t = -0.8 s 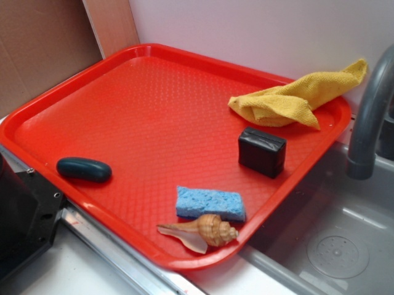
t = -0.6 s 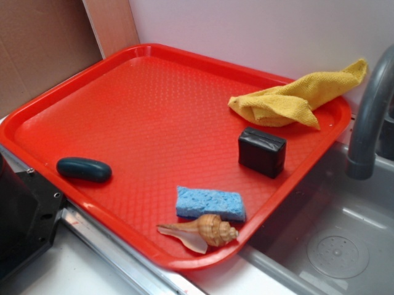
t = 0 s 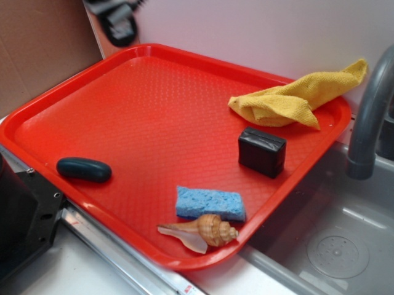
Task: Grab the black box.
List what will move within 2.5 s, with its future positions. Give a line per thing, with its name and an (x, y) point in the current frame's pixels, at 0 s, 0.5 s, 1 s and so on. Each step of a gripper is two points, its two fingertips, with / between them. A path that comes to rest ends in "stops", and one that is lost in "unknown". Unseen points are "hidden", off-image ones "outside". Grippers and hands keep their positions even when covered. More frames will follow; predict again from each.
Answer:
robot's right gripper: (111, 14)/(129, 35) (189, 58)/(175, 92) (191, 58)/(175, 92) (250, 80)/(229, 118) (272, 130)/(249, 165) (284, 159)/(267, 185)

